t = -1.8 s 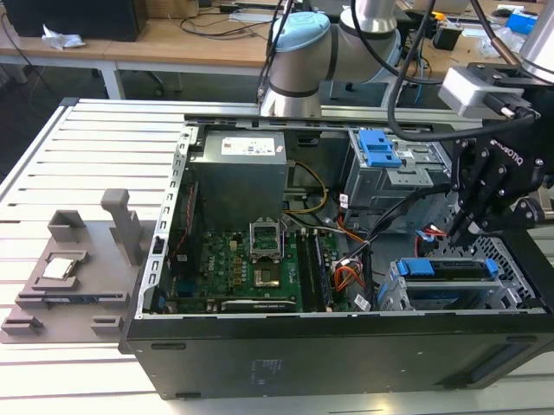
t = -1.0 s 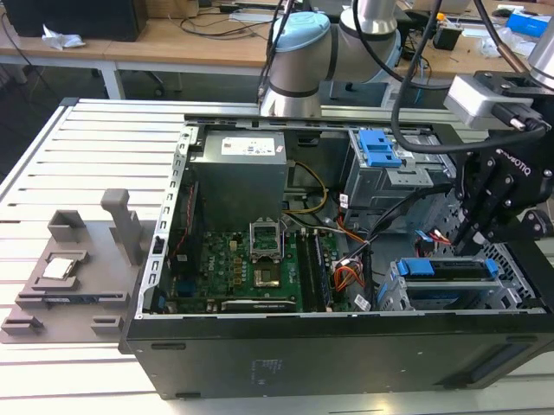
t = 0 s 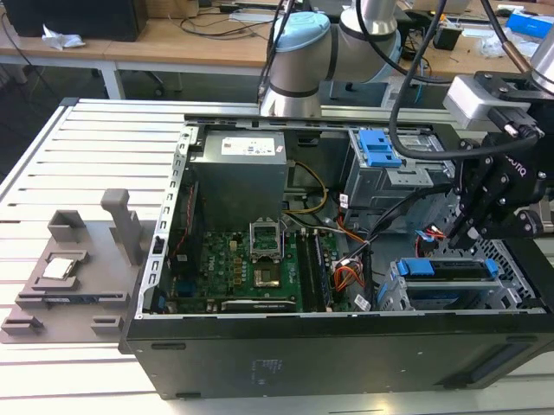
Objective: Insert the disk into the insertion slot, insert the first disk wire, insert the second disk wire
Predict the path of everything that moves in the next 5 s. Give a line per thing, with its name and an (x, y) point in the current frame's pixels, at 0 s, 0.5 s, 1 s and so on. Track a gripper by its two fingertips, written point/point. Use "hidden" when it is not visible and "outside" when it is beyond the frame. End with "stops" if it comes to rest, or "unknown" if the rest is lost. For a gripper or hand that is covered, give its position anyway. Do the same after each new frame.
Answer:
red and orange power cable with black connector: (435, 235) (436, 236) (437, 237) (437, 238) (438, 239) (439, 240) (440, 242) (442, 244) stops
gripper: (460, 238)/(463, 243) (458, 235)/(460, 240) (464, 237)/(467, 242) (462, 240)/(465, 245) (461, 242)/(463, 247) (461, 245)/(464, 250) (464, 250)/(466, 255) (465, 252)/(468, 257) stops

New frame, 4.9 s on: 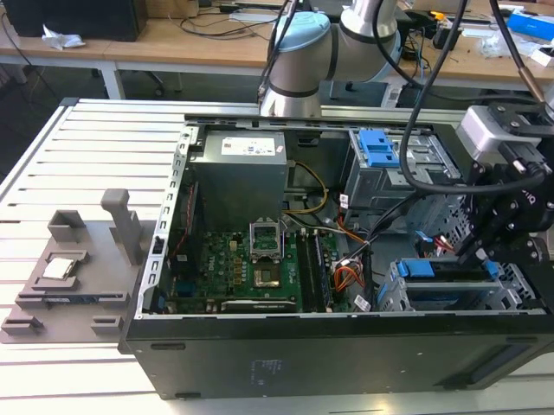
gripper: (468, 255)/(470, 260) (468, 254)/(471, 259) (467, 256)/(469, 261) (466, 258)/(468, 263) (464, 255)/(469, 266) (468, 250)/(473, 261) (473, 241)/(479, 252) (476, 243)/(476, 243) stops

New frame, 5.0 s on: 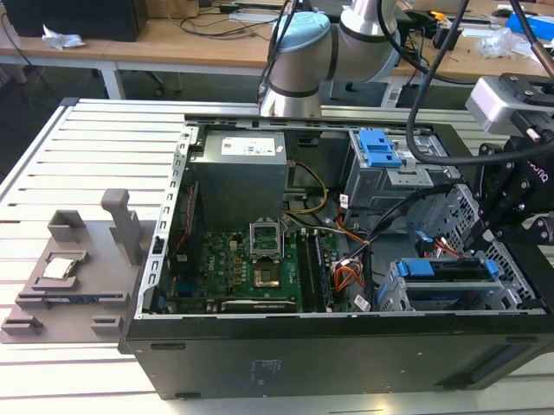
gripper: (476, 242)/(476, 243) (471, 242)/(471, 243) (464, 243)/(464, 243) (450, 240)/(450, 241) (439, 233)/(439, 233) (436, 234)/(436, 234) (433, 229)/(438, 240) (431, 228)/(439, 246) (427, 228)/(435, 245) (425, 227)/(433, 244) (426, 234)/(435, 250)

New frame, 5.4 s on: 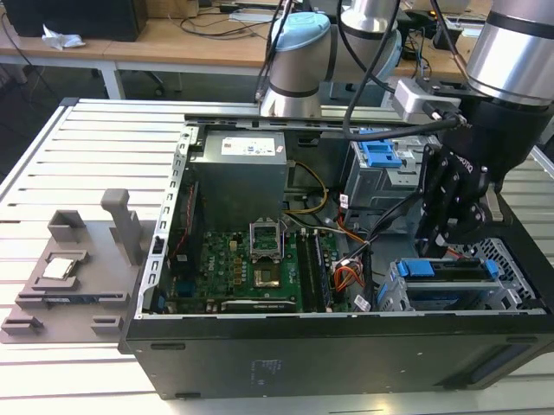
red and orange power cable with black connector: (448, 251) (448, 250) (448, 249) (446, 248) (444, 248) (442, 247) (437, 244) (437, 244) (438, 245) (442, 247) (446, 249)
gripper: (426, 237)/(435, 254) (426, 238)/(435, 254) (429, 244)/(431, 247) (430, 244)/(431, 247) (434, 236)/(436, 239) (438, 241)/(439, 244) (444, 255)/(446, 258) (447, 262)/(449, 266) (447, 262)/(449, 265) (440, 247)/(449, 264) (430, 231)/(439, 247)

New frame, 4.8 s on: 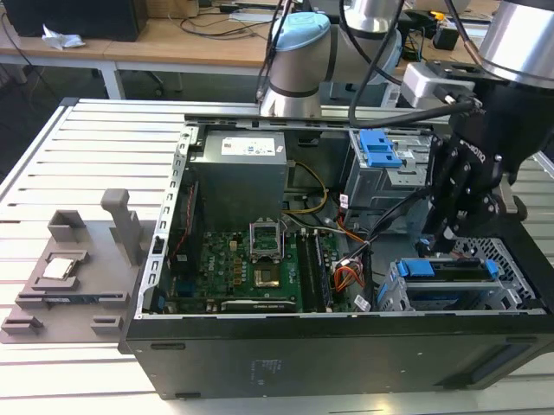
blue SATA data cable: (425, 242) (424, 242) (423, 242) (424, 242) (424, 243) (424, 243) (425, 243) (426, 245) (428, 247) (433, 249) (437, 251)
gripper: (432, 231)/(441, 247) (427, 233)/(435, 249) (427, 238)/(435, 252) (427, 242)/(436, 257) (428, 244)/(435, 256) (431, 248)/(432, 251) (433, 244)/(435, 247) (433, 242)/(434, 245) (436, 253)/(438, 256) (434, 247)/(435, 251) (445, 247)/(446, 251)

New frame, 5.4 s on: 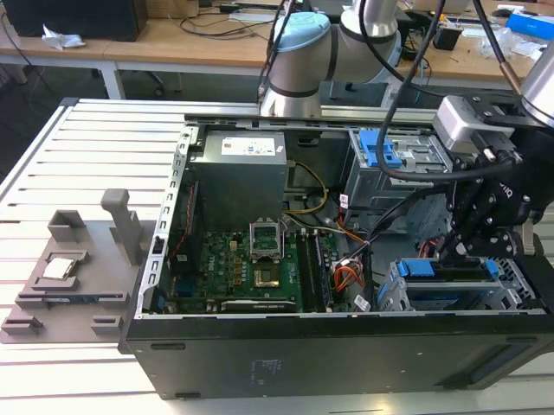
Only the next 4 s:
gripper: (450, 251)/(451, 255) (453, 253)/(455, 257) (456, 254)/(458, 258) (457, 255)/(459, 259) (456, 257)/(458, 261) (456, 257)/(458, 262) (458, 249)/(463, 259) (454, 247)/(458, 256) (451, 255)/(451, 255)

